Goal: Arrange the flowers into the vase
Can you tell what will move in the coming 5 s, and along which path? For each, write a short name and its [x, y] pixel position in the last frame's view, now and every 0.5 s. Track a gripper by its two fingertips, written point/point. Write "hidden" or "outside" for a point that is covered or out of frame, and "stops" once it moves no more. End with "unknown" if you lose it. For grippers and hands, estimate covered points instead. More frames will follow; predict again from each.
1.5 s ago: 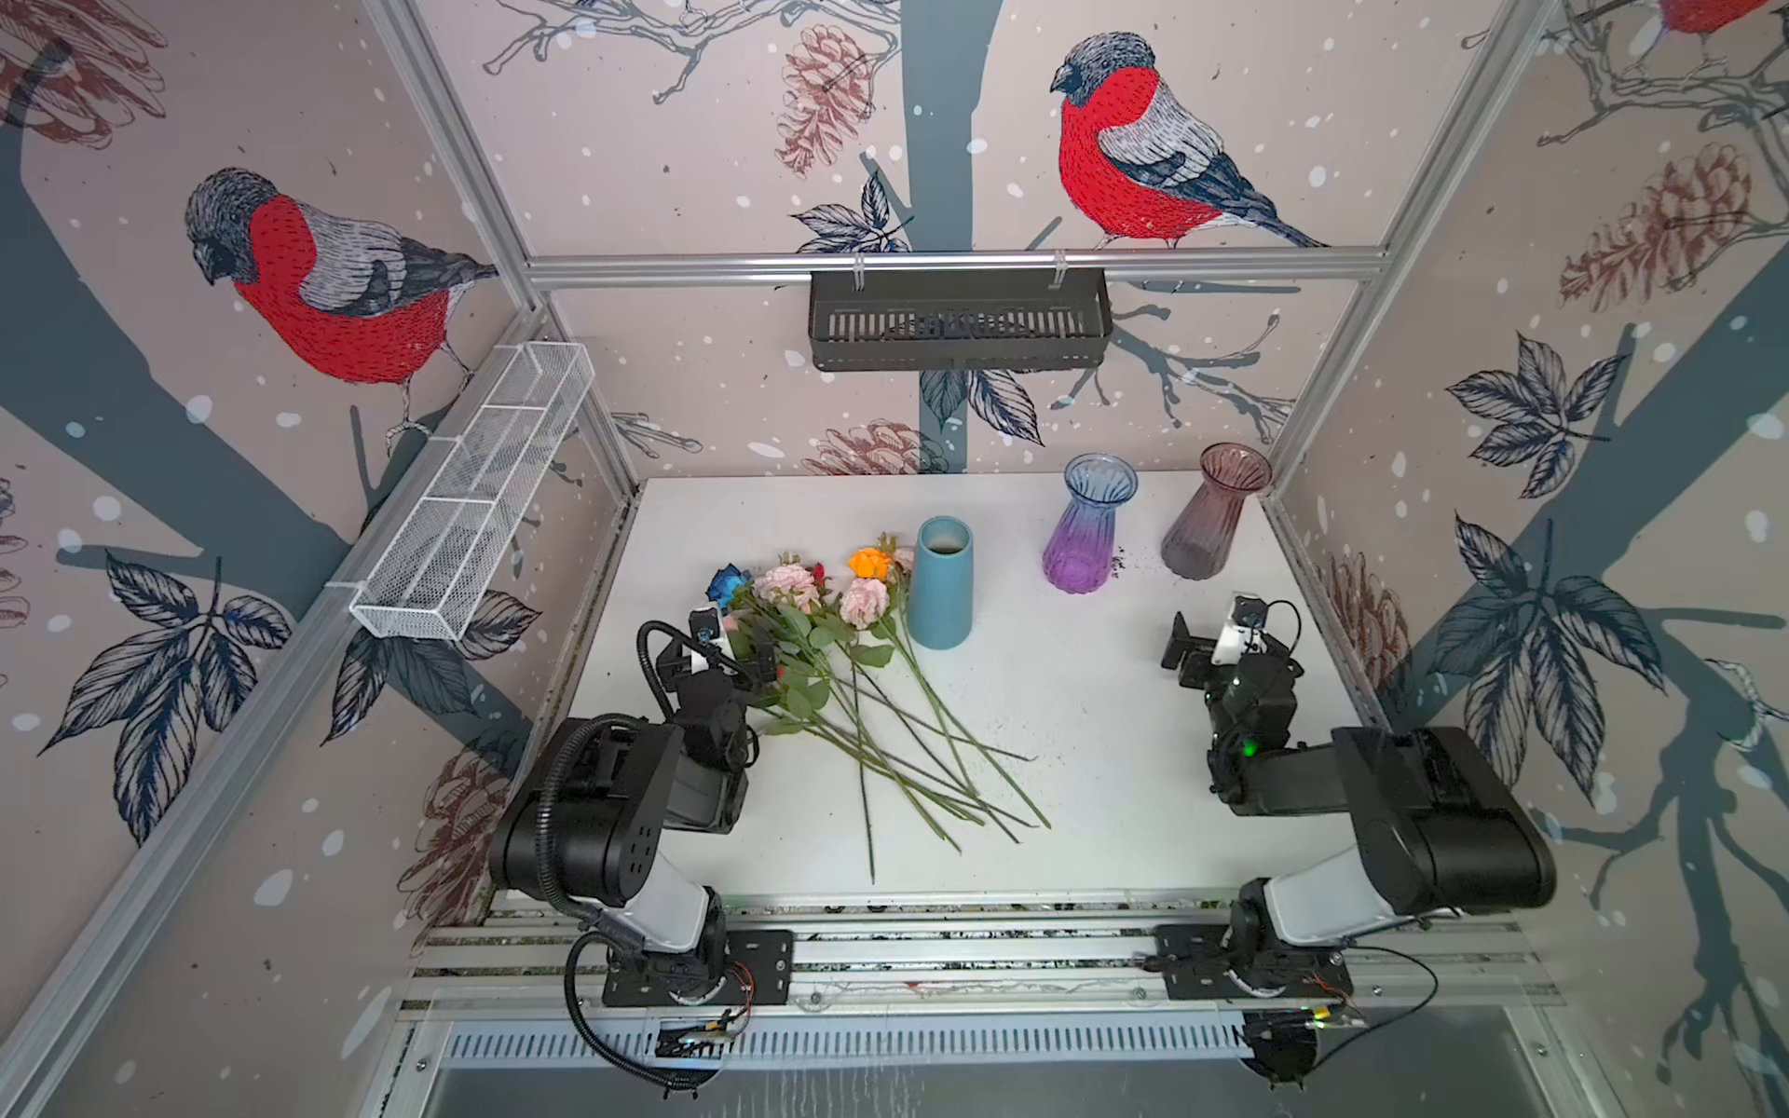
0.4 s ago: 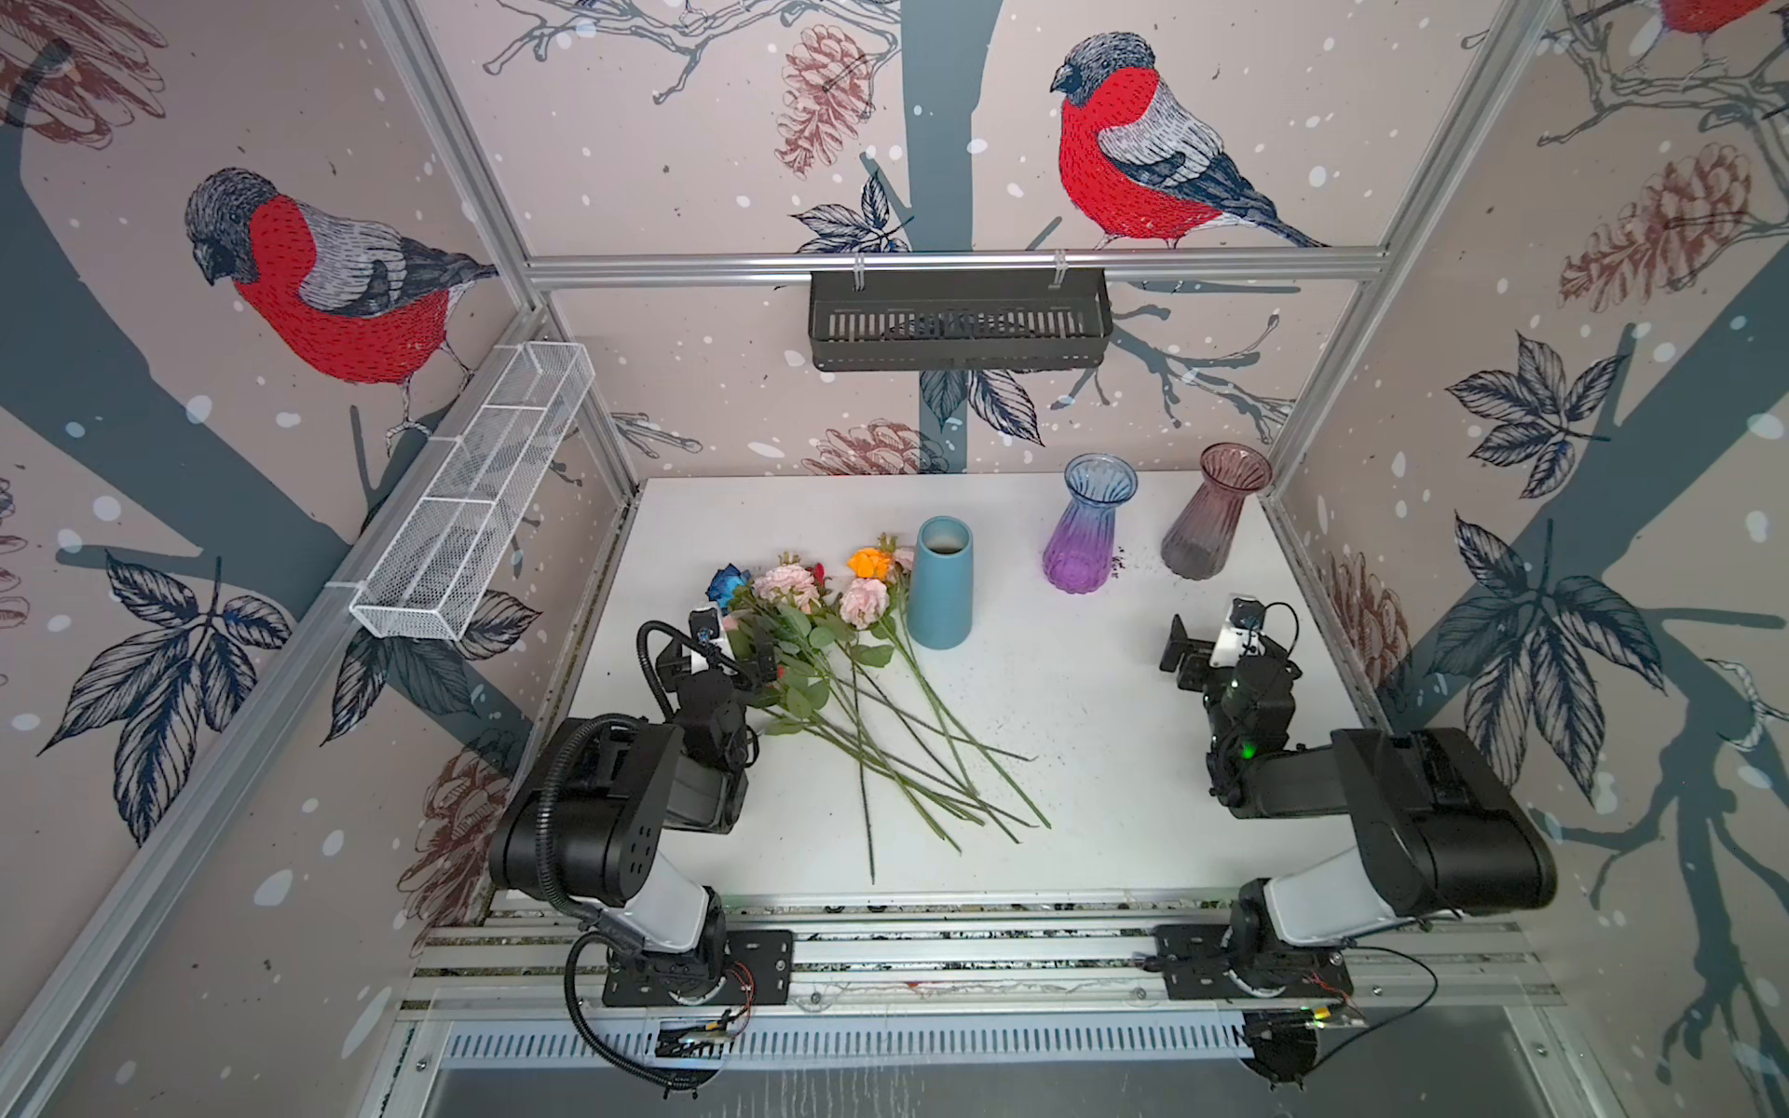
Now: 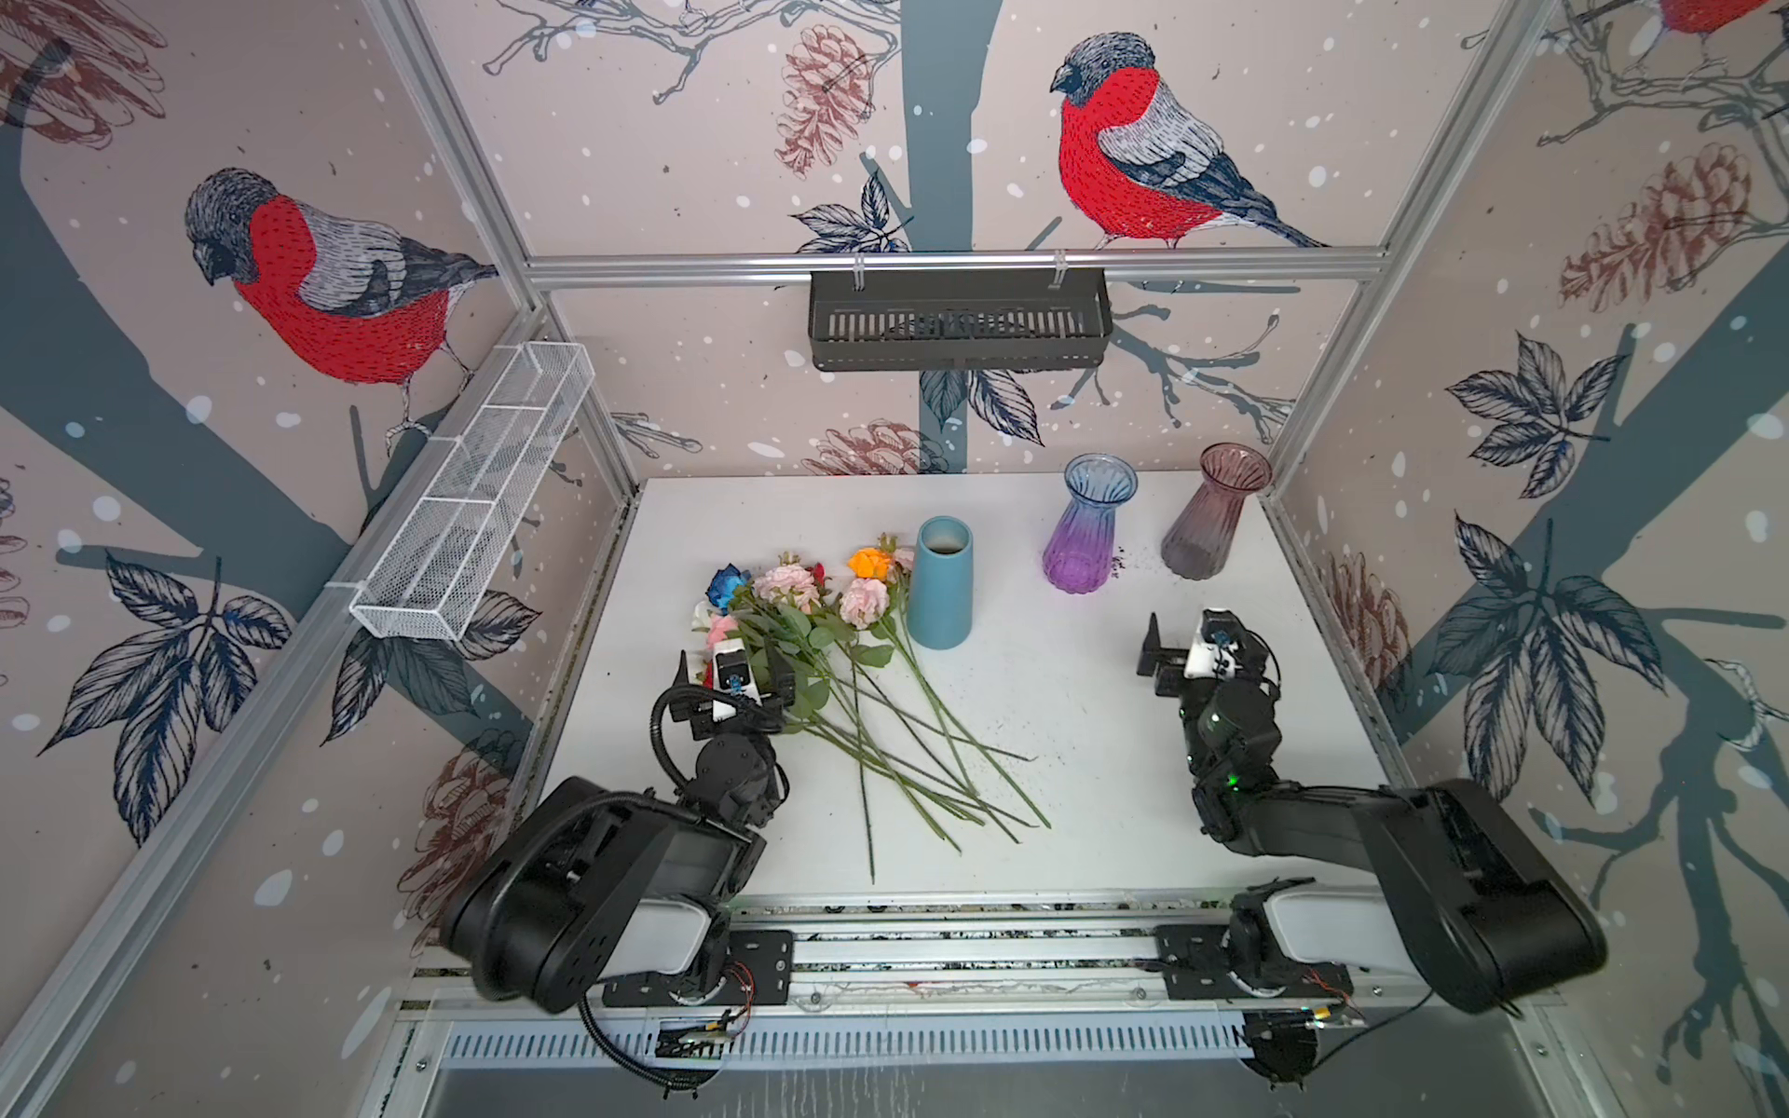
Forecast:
dark pink glass vase: [1213, 511] [1213, 511] [1213, 511] [1213, 511] [1206, 528] [1170, 574] [1131, 624] [1110, 649] stops
robot's left gripper: [688, 653]/[765, 639] [755, 638]/[834, 639] [768, 648]/[843, 649] [803, 642]/[862, 647] [803, 639]/[861, 645] [805, 641]/[861, 646] [787, 645]/[848, 645] [781, 645]/[847, 644] [806, 642]/[844, 641] [837, 658]/[861, 657] [819, 665]/[838, 660]
robot's right gripper: [1154, 615]/[1232, 619] [1177, 567]/[1241, 588] [1241, 464]/[1302, 506] [1252, 469]/[1283, 493] [1251, 490]/[1255, 494] [1255, 583]/[1259, 587] [1162, 617]/[1166, 621] [1145, 591]/[1178, 618] [1213, 594]/[1273, 629] [1211, 632]/[1276, 663] [1214, 629]/[1278, 659]

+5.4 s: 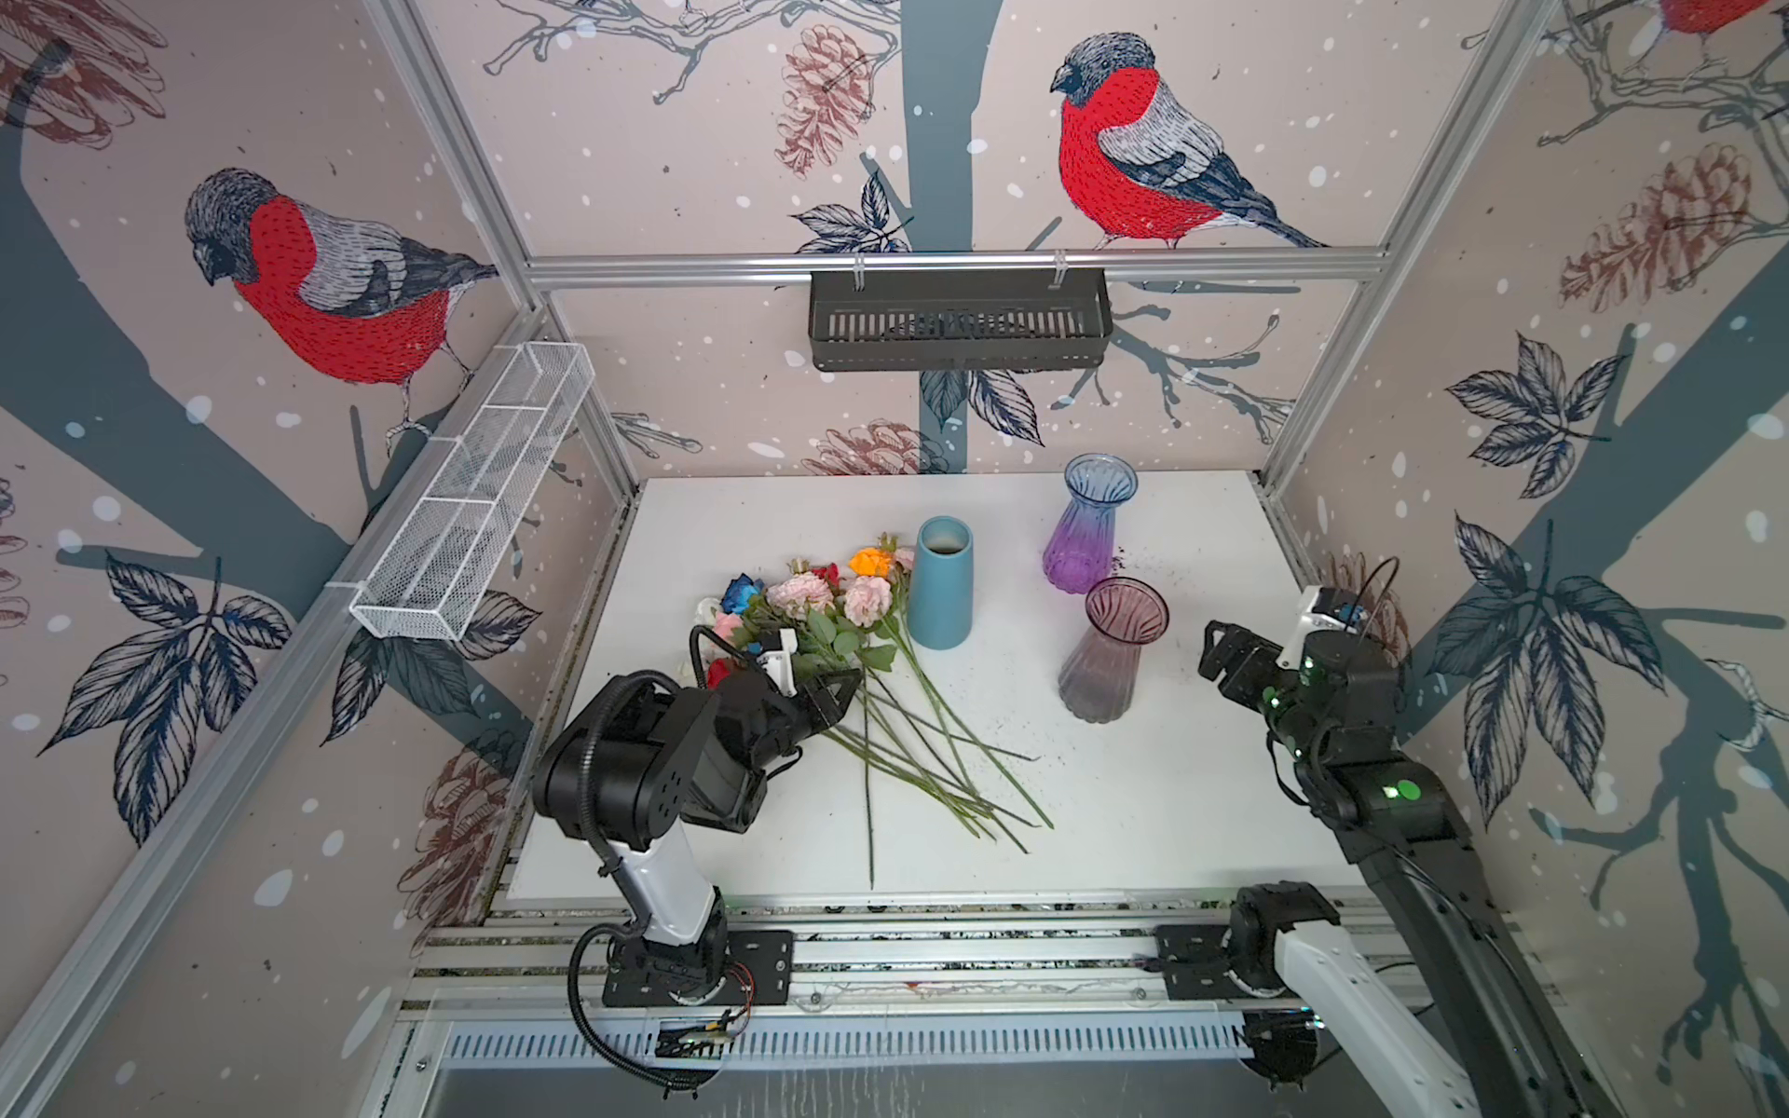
pink peony stem with leaves: [827, 657] [826, 654] [825, 650] [840, 629] [879, 581] [918, 532] [940, 525] [955, 525] [1143, 415] [1254, 318] [1285, 337]
robot's left gripper: [851, 680]/[861, 675] [853, 661]/[866, 655] [868, 676]/[884, 668] [876, 666]/[879, 665] [882, 610]/[885, 611] [952, 617]/[954, 620] [981, 644]/[984, 648] [988, 653]/[991, 657] [882, 626]/[940, 683] [805, 688]/[872, 732] [774, 682]/[845, 718]
robot's right gripper: [1210, 626]/[1272, 656] [1205, 617]/[1267, 646] [1211, 616]/[1273, 645] [1218, 618]/[1278, 645] [1119, 639]/[1155, 619] [965, 748]/[983, 702] [973, 713]/[995, 674] [965, 690]/[973, 679] [1051, 585]/[1055, 583] [1140, 465]/[1146, 464] [1172, 480]/[1177, 480]

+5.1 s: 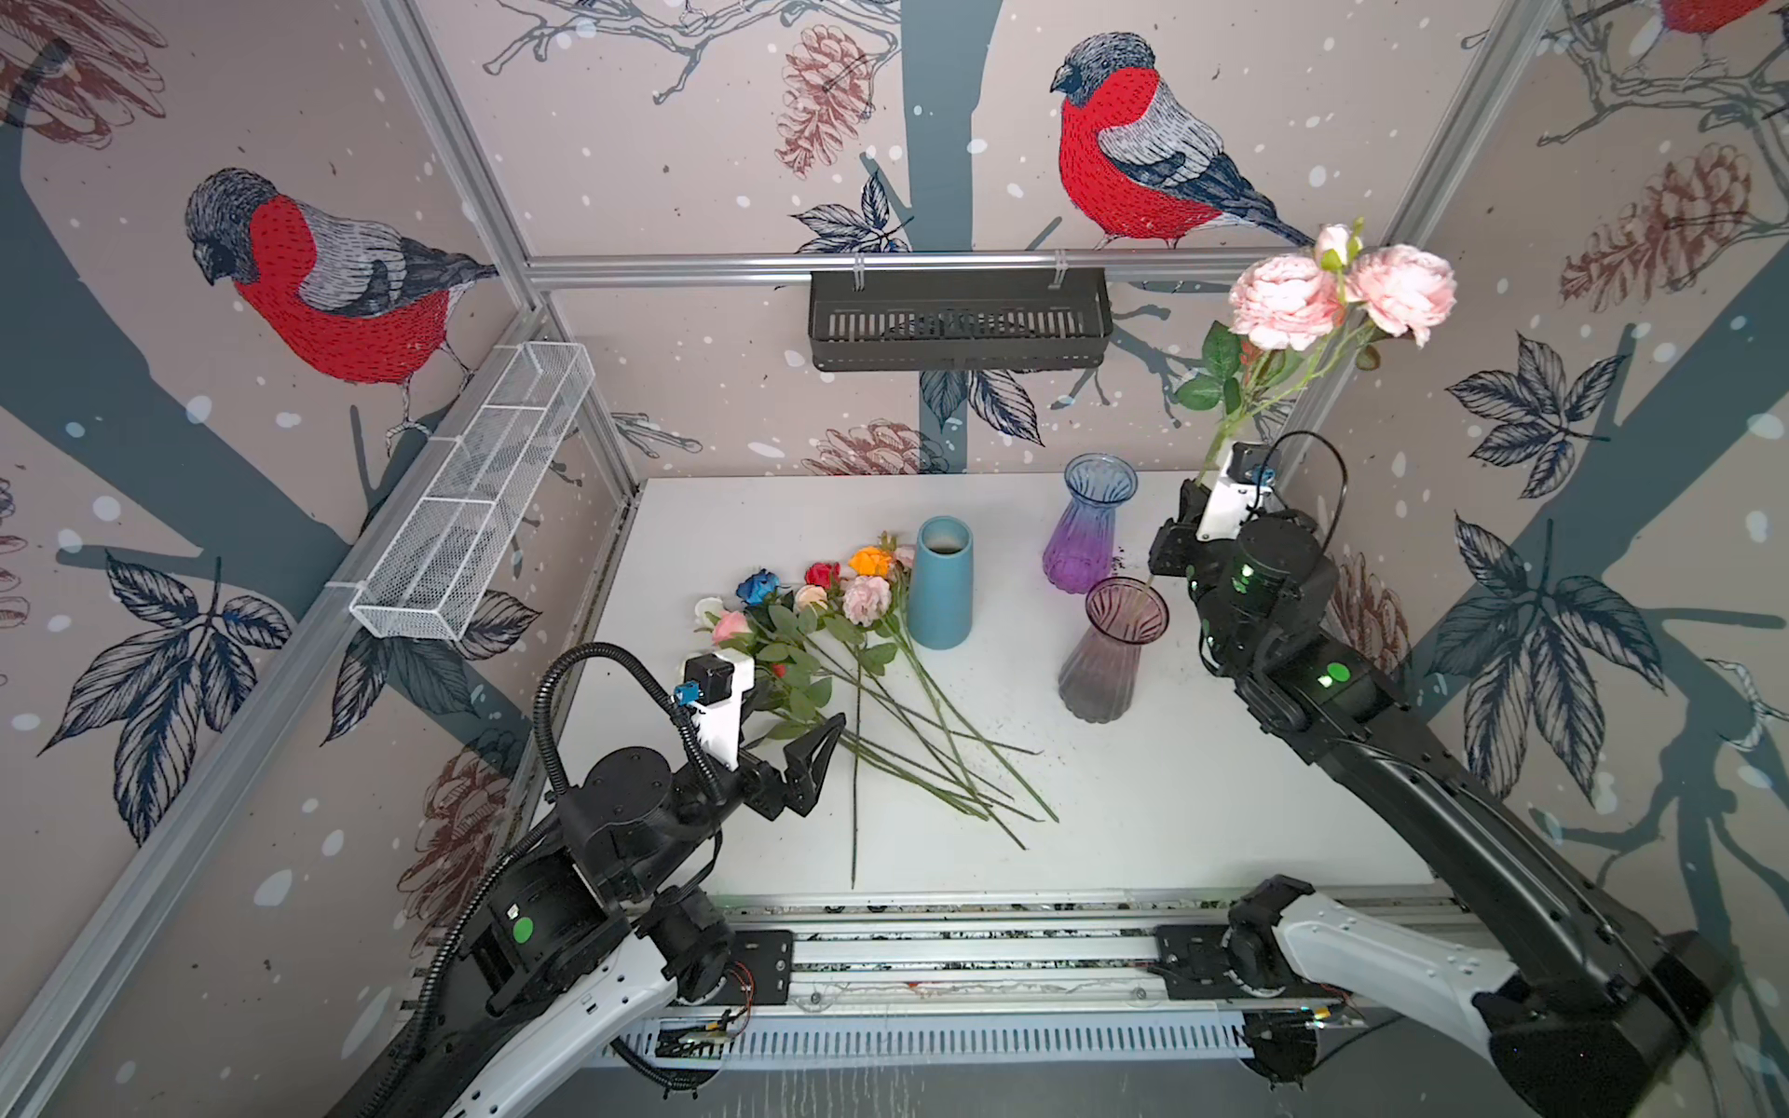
pink peony stem with leaves: [1294, 349] [1205, 411] [1167, 470] [1141, 486] stops
pale pink peony stem: [894, 637] [894, 637] [894, 637] [894, 637] [894, 637] [894, 637] [894, 637] [894, 637] [894, 636] [893, 617] [873, 571]
robot's left gripper: [772, 680]/[843, 716] [776, 682]/[847, 718] [770, 679]/[843, 712] [832, 670]/[896, 687] [850, 683]/[892, 683] [860, 674]/[884, 669] [873, 672]/[893, 666] [898, 670]/[917, 664] [908, 667]/[920, 662] [910, 653]/[912, 652] [873, 608]/[875, 607]
robot's right gripper: [1184, 485]/[1189, 486] [1136, 533]/[1140, 533] [1127, 580]/[1175, 582] [1170, 644]/[1219, 652] [1158, 690]/[1203, 700] [1147, 697]/[1189, 704] [1146, 697]/[1187, 703] stops

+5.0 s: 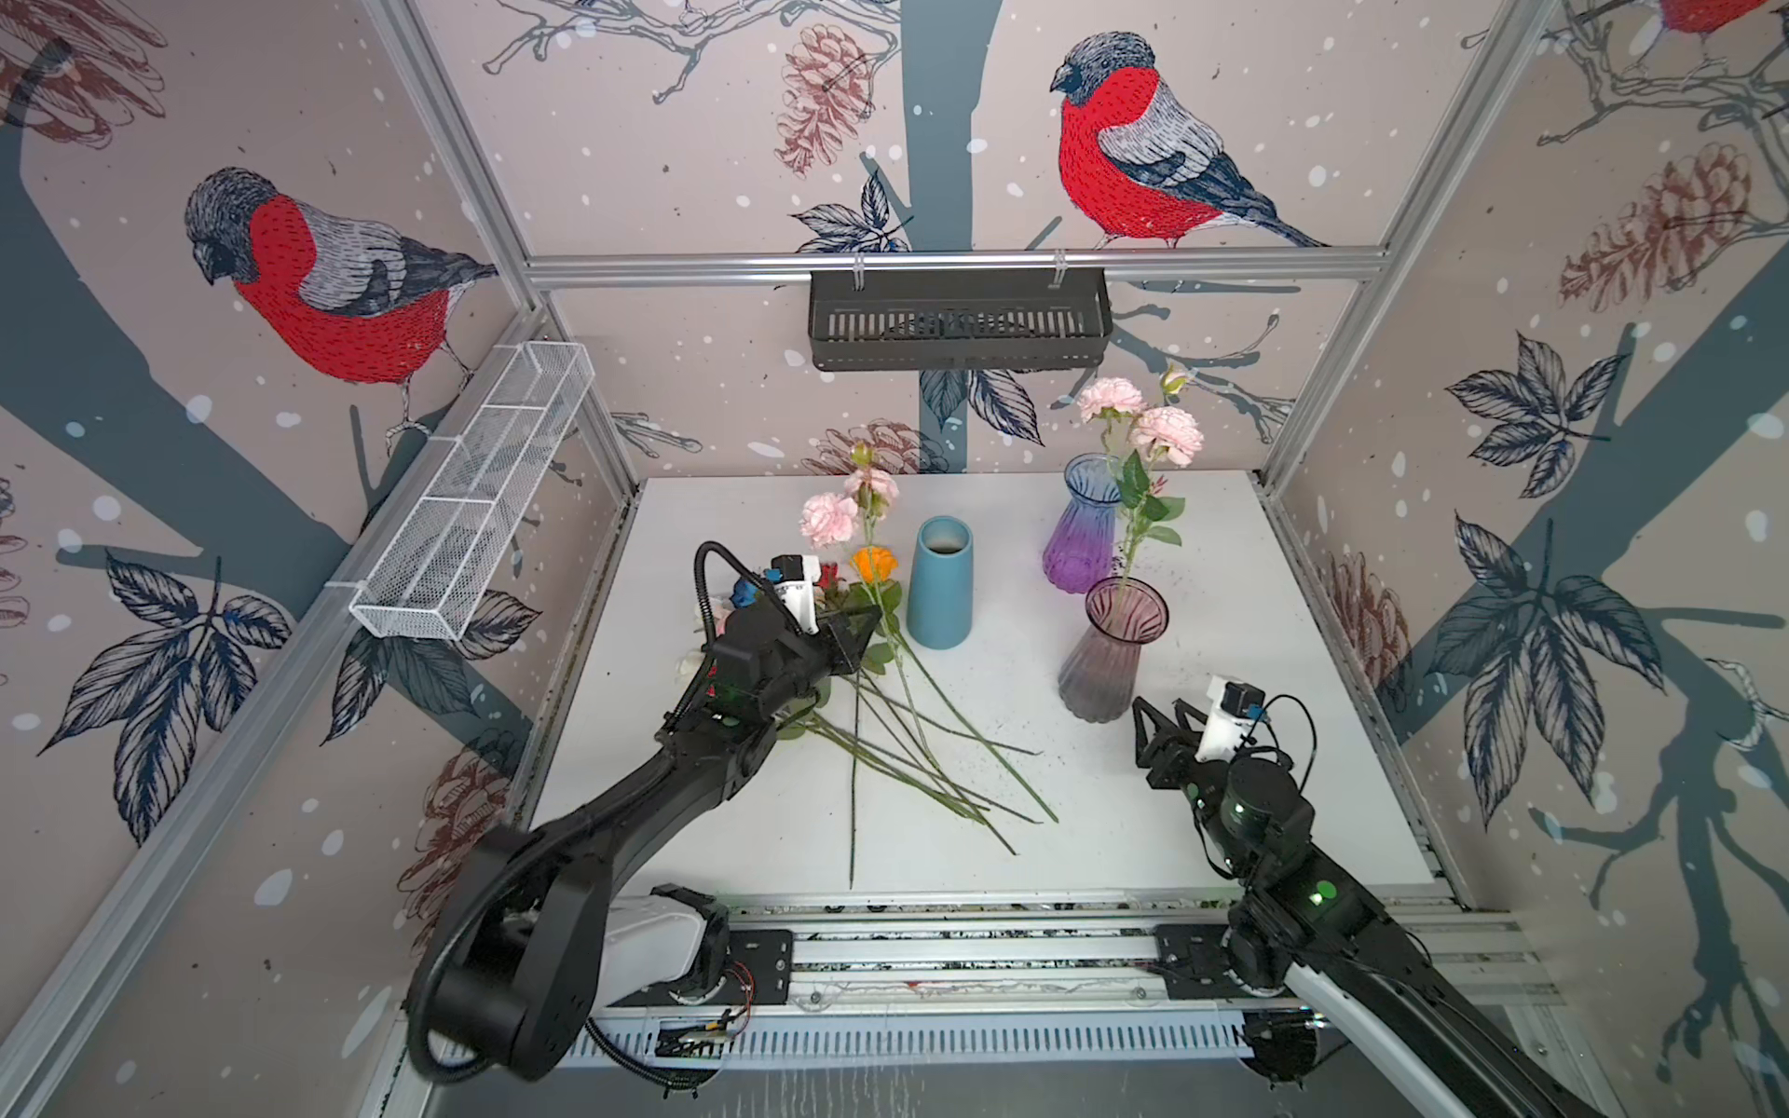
pale pink peony stem: [872, 573] [881, 548] [980, 565] [995, 565] [1009, 565] [1275, 447] [1261, 453] [1258, 458] [1272, 464] [1272, 489] [1272, 515]
robot's left gripper: [877, 610]/[879, 610] [897, 624]/[899, 625] [966, 667]/[967, 669] [976, 683]/[978, 686] [959, 650]/[982, 700] [816, 661]/[865, 697] [786, 681]/[838, 714] stops
robot's right gripper: [1137, 702]/[1175, 705] [1080, 695]/[1111, 675] [966, 763]/[987, 717] [974, 726]/[991, 700] [972, 689]/[975, 685] [1148, 533]/[1153, 531] [1165, 538]/[1171, 537] [1160, 538]/[1166, 537] [1170, 534]/[1176, 534] [1147, 558]/[1152, 557] [1162, 567]/[1169, 570]

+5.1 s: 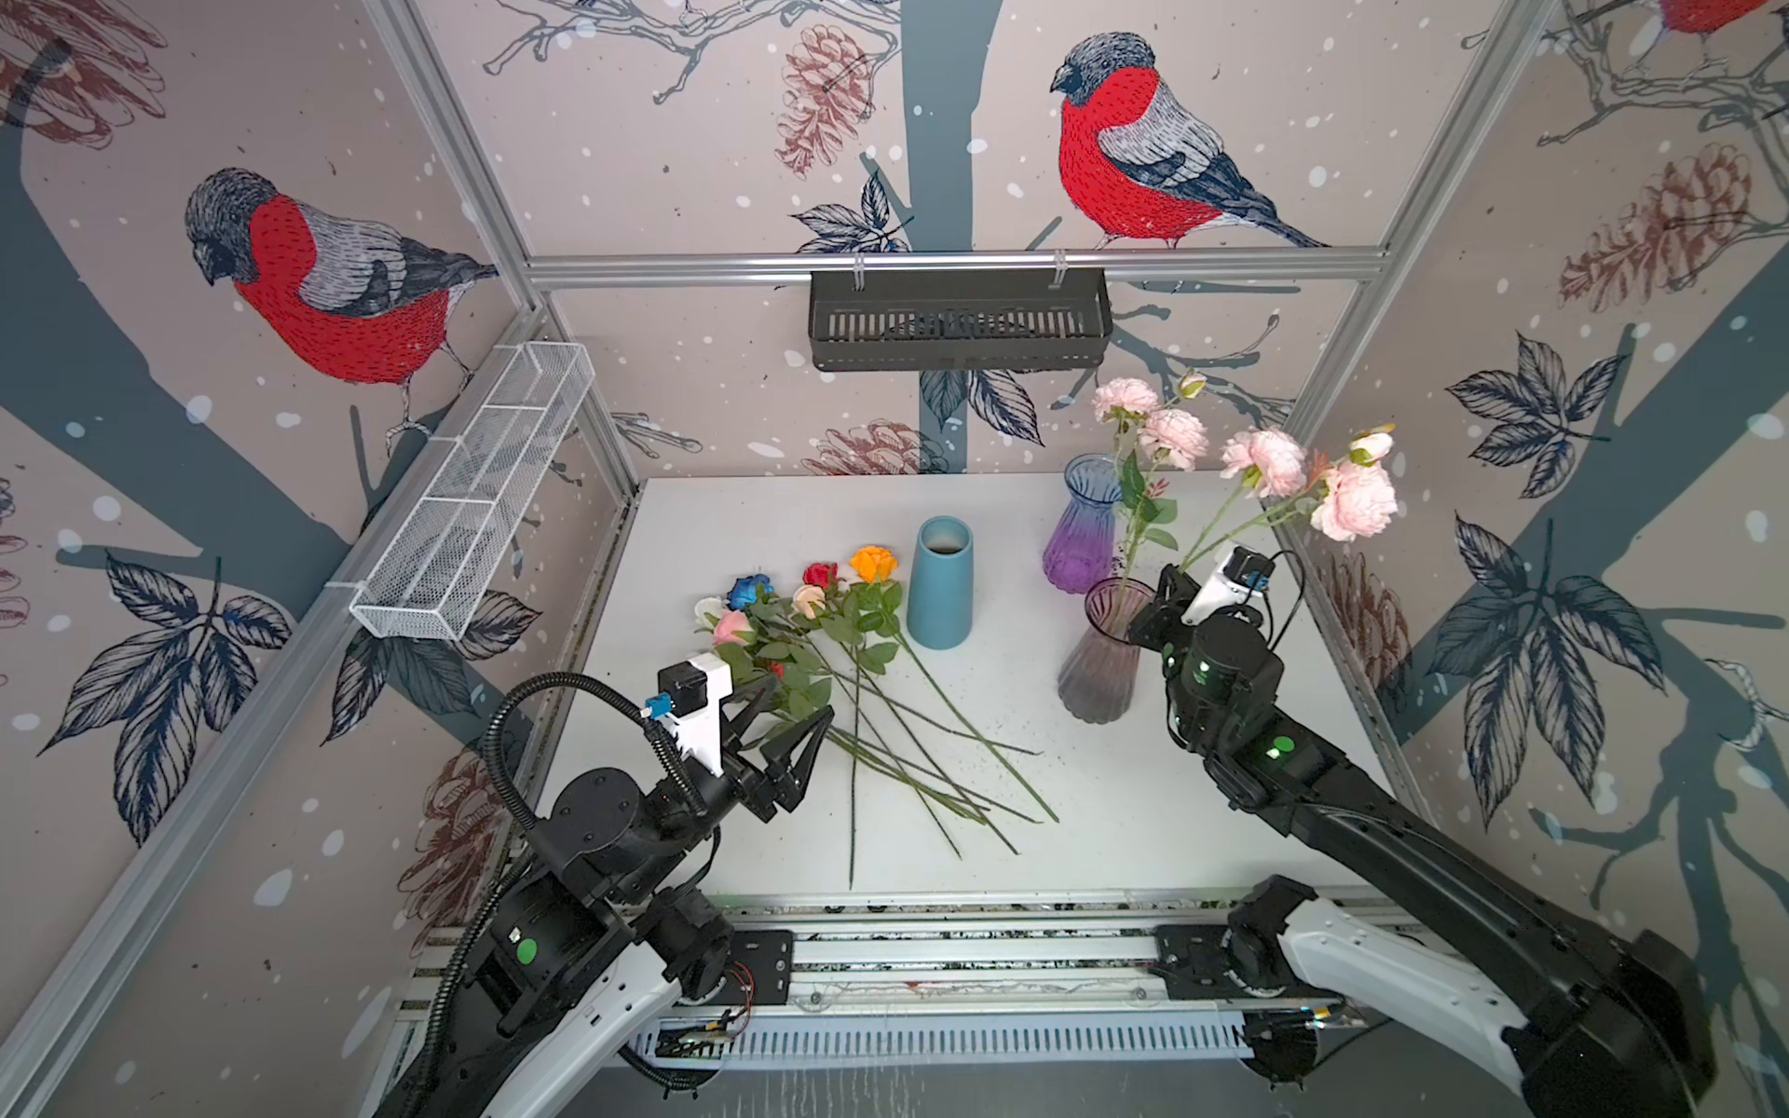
pale pink peony stem: [1272, 520] [1247, 525] [1261, 548] [1252, 565] [1193, 559] [1205, 567] stops
robot's right gripper: [1166, 568]/[1173, 571] [1154, 570]/[1162, 573] [1160, 584]/[1170, 589] [1137, 578]/[1190, 606] [1122, 577]/[1192, 610] [1169, 585]/[1238, 610] [1167, 547]/[1237, 543] [944, 676]/[983, 634] [923, 660]/[958, 638] [900, 719]/[922, 703] [894, 737]/[904, 730]

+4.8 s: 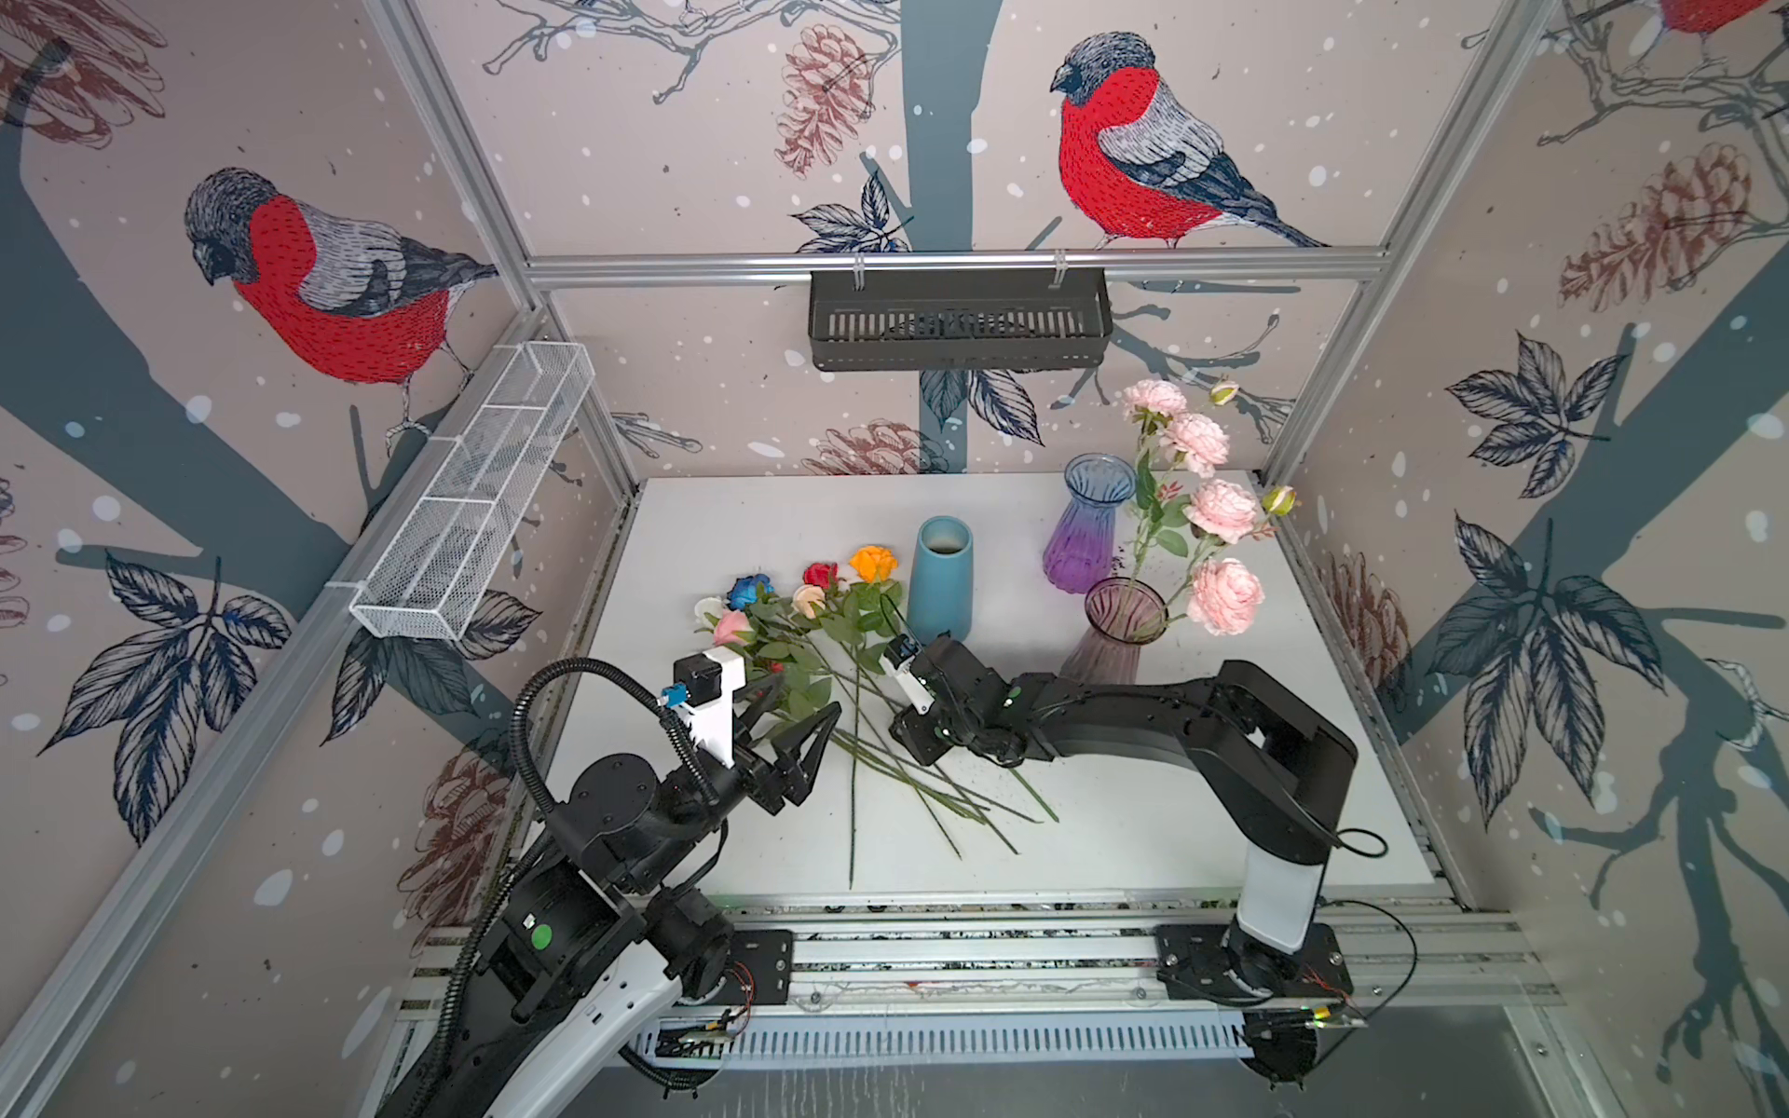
cream rose: [878, 688] [869, 676] [886, 626] [904, 588] [913, 569] [911, 574] [918, 582] [949, 542] [1015, 446] [1059, 427] [1078, 463]
robot's left gripper: [786, 675]/[839, 705] [786, 675]/[839, 705] [793, 676]/[842, 703] [872, 671]/[898, 692] [918, 648]/[930, 674] [941, 625]/[951, 647] [964, 637]/[965, 641] [958, 618]/[960, 623] [1046, 490]/[1048, 495] [1085, 466]/[1087, 470] [1114, 502]/[1126, 515]
robot's right gripper: [891, 734]/[911, 718] [895, 722]/[897, 721] [920, 691]/[923, 689] [964, 702]/[966, 699] [979, 702]/[981, 699] [974, 708]/[976, 705] [973, 714]/[975, 709] [1058, 693]/[1094, 657] [1103, 733]/[1123, 720] [1063, 794]/[1081, 780] [1064, 790]/[1082, 776]

